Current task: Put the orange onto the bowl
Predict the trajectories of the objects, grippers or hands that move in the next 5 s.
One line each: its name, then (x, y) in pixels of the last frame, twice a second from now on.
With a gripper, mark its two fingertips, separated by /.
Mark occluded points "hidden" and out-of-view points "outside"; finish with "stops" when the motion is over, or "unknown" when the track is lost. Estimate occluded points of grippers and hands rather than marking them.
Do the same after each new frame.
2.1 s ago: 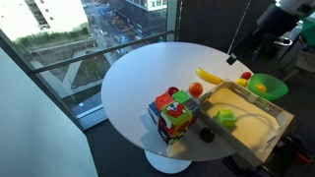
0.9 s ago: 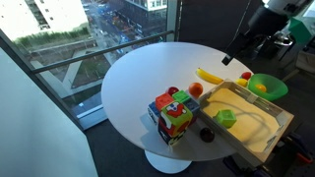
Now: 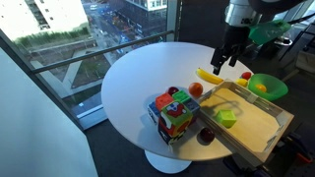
orange: (196, 89) (196, 89) (196, 89) (196, 89) (196, 89) (196, 89) (196, 89) (197, 89) (202, 84) (207, 77) (215, 72)
gripper: (232, 66)/(217, 74) (223, 73)/(208, 81) (215, 74)/(200, 81) (210, 77)/(196, 83) (208, 80)/(195, 87) (207, 82)/(194, 89) (207, 85)/(194, 92) (205, 87)/(195, 92) (205, 86)/(195, 91) (208, 77)/(197, 82) (223, 70)/(211, 75)

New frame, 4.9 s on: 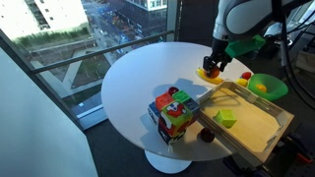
orange: (212, 72) (231, 74) (250, 77) (267, 79) (271, 79) (270, 81) (271, 86) (271, 91) stops
gripper: (220, 71)/(209, 76) (243, 66)/(229, 70) (263, 72)/(248, 75) (280, 80)/(264, 82) (283, 79)/(267, 81) (282, 81)/(266, 83) (285, 83)/(264, 85) (284, 82)/(263, 85) (279, 76)/(258, 79) (268, 69)/(249, 73) (263, 59)/(244, 65)

